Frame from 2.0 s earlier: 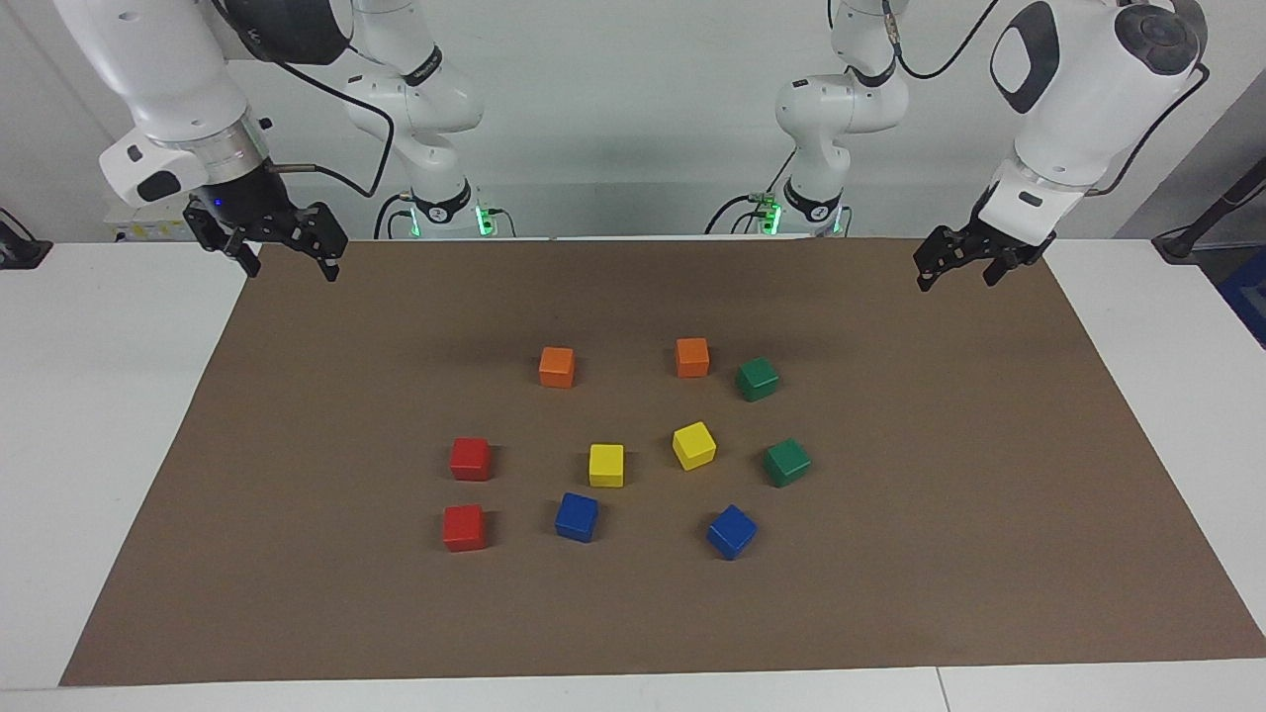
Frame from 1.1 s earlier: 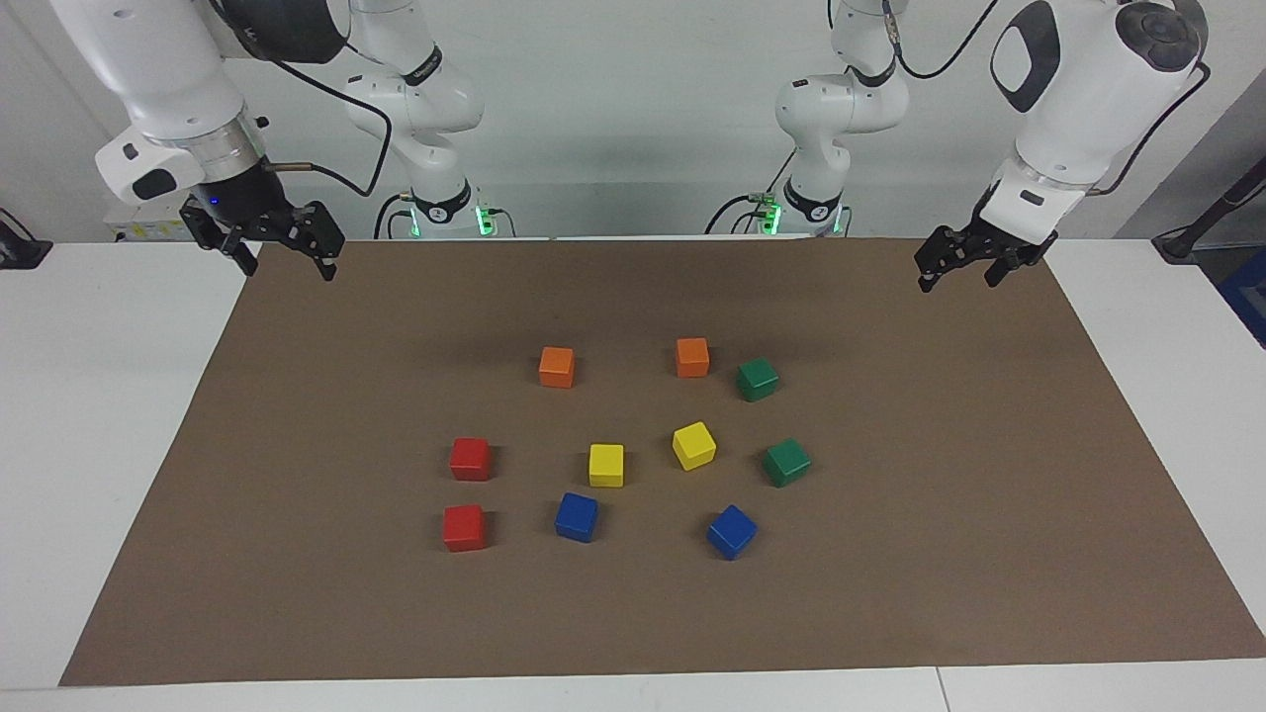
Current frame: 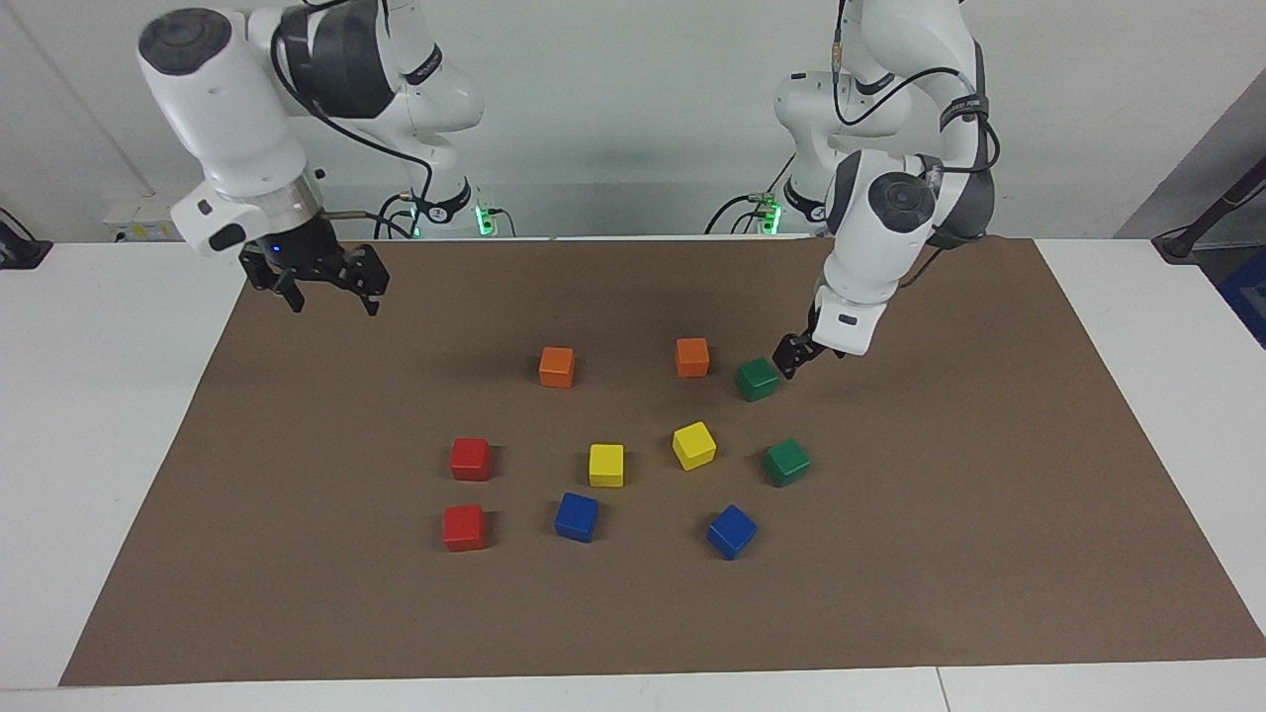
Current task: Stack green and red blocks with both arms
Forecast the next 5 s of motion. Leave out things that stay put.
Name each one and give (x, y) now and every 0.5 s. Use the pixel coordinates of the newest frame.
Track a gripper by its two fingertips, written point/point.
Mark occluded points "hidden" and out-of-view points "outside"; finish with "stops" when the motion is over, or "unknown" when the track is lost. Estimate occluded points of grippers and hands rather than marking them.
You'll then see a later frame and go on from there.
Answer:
green block: (758, 378) (758, 378) (758, 378) (778, 378) (875, 380) (933, 389) (927, 394) stops
red block: (469, 459) (469, 459) (469, 459) (469, 459) (469, 459) (469, 459) (457, 458) (375, 452) (324, 453) (333, 463) (343, 467)
robot's left gripper: (775, 381)/(820, 360) (749, 389)/(791, 368) (731, 396)/(774, 379) (756, 389)/(782, 379) (886, 386)/(915, 382) (917, 393)/(945, 390) (909, 396)/(937, 393) (906, 398)/(933, 395) (906, 404)/(935, 401) (913, 409)/(962, 399) (804, 464)/(847, 437)
robot's right gripper: (334, 329)/(400, 335) (411, 420)/(466, 433) (432, 435)/(485, 449) (448, 443)/(502, 454) (442, 455)/(496, 465) (447, 463)/(488, 469) (451, 466)/(483, 470) (344, 455)/(380, 454) (312, 463)/(346, 463) (317, 470)/(351, 471) (324, 474)/(358, 476)

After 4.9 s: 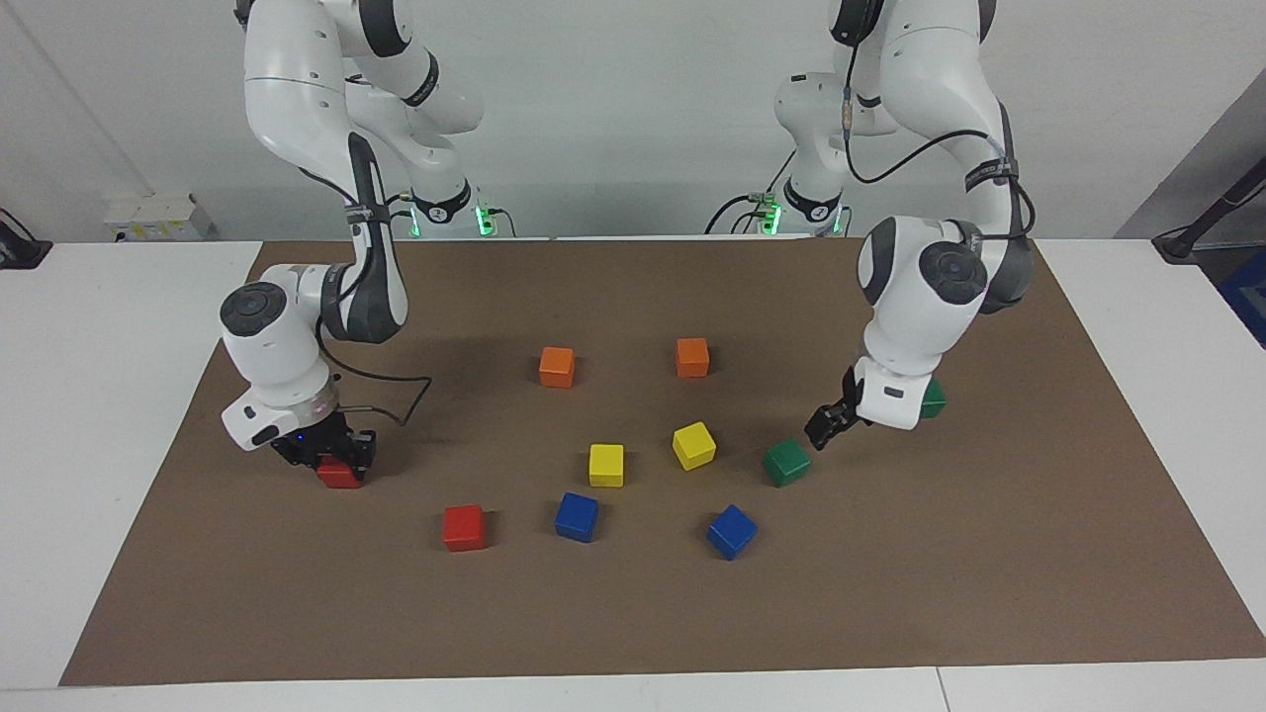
green block: (787, 461) (787, 461) (787, 461) (798, 450) (887, 402) (955, 370) (944, 376) (945, 378) (946, 380) (939, 382) (936, 384)
red block: (463, 526) (463, 526) (463, 526) (463, 526) (463, 526) (463, 526) (466, 525) (456, 512) (407, 481) (361, 457) (343, 452)
robot's left gripper: (823, 446)/(868, 422) (791, 489)/(828, 456) (777, 486)/(816, 455) (783, 472)/(808, 454) (885, 398)/(916, 391) (938, 375)/(969, 373) (933, 377)/(963, 375) (933, 382)/(963, 380) (932, 384)/(962, 382) (922, 390)/(952, 387) (921, 390)/(950, 387)
robot's right gripper: (324, 475)/(357, 476) (332, 466)/(392, 467) (384, 484)/(448, 485) (415, 516)/(477, 520) (432, 524)/(493, 529) (437, 535)/(498, 539) (457, 538)/(492, 540) (445, 525)/(480, 527) (359, 477)/(397, 475) (333, 455)/(368, 454) (329, 465)/(365, 463)

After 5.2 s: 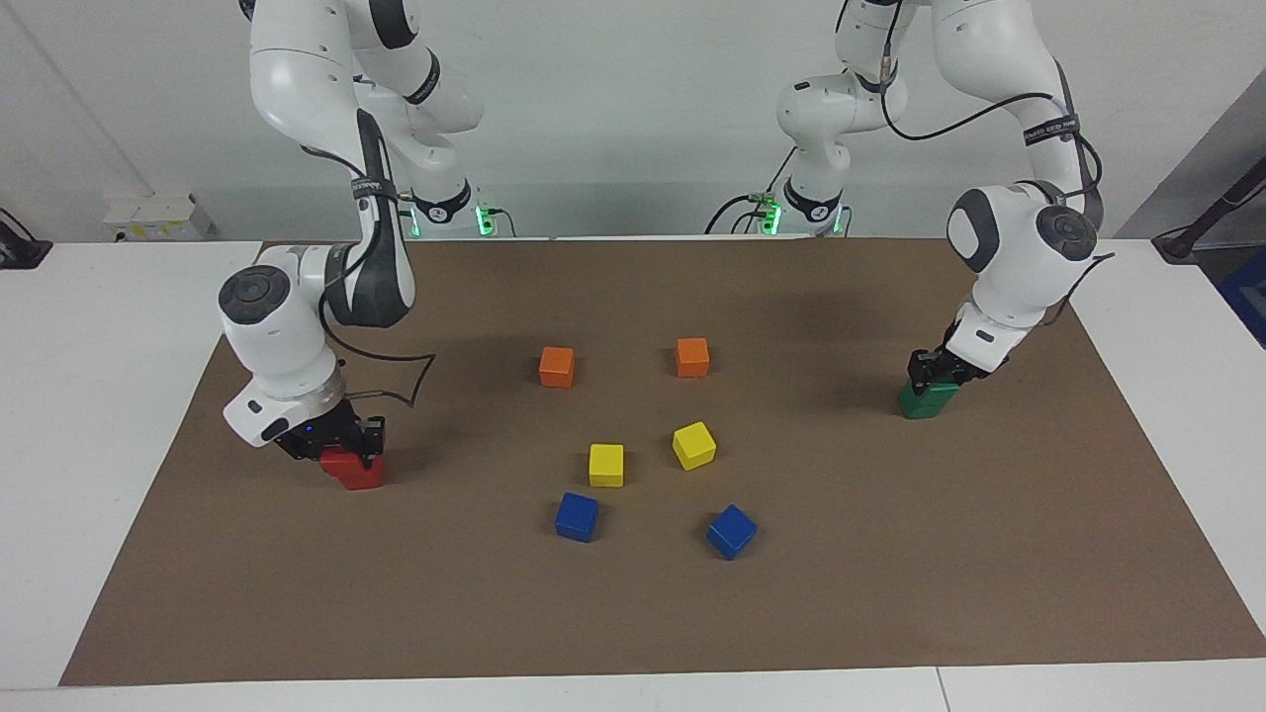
robot's left gripper: (921, 390)/(951, 387) (922, 390)/(951, 387) (915, 385)/(965, 381) (938, 350)/(994, 346) (952, 277)/(1011, 273) (941, 278)/(1002, 276) (945, 291)/(1007, 289) (943, 291)/(1005, 289) (946, 289)/(1008, 287) (932, 282)/(997, 282) (948, 280)/(1013, 279)
robot's right gripper: (329, 467)/(365, 465) (332, 466)/(368, 464) (333, 470)/(368, 468) (331, 469)/(375, 467) (316, 461)/(377, 457) (282, 382)/(351, 379) (262, 306)/(334, 304) (251, 270)/(326, 268) stops

